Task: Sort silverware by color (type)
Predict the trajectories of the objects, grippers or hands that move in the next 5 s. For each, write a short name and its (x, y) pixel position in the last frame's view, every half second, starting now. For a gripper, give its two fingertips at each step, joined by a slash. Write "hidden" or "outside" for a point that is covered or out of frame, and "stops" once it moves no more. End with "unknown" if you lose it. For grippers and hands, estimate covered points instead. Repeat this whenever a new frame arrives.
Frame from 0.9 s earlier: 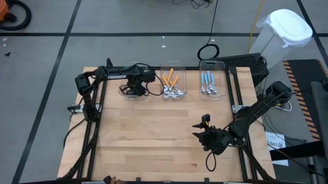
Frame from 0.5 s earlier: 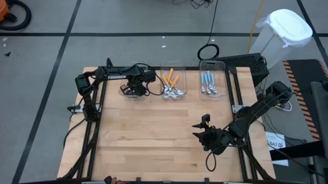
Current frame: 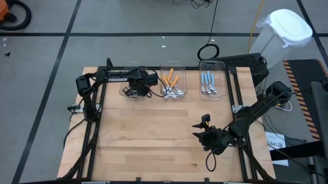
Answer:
robot's left gripper: (135, 84)/(134, 85) (146, 81)/(146, 81) (161, 99)/(161, 99) (179, 117)/(179, 117) (177, 118)/(177, 118) (170, 120)/(170, 120) (162, 119)/(162, 119) (153, 119)/(153, 119) (144, 118)/(144, 118) (141, 119)/(141, 119) (134, 113)/(134, 113)
robot's right gripper: (193, 133)/(193, 126) (194, 131)/(194, 125) (203, 123)/(203, 123) (208, 122)/(208, 122) (208, 124)/(208, 124) (206, 125)/(206, 125) (204, 122)/(204, 122) (204, 122)/(204, 122) (204, 121)/(204, 121) (204, 117)/(204, 117) (206, 119)/(205, 119)

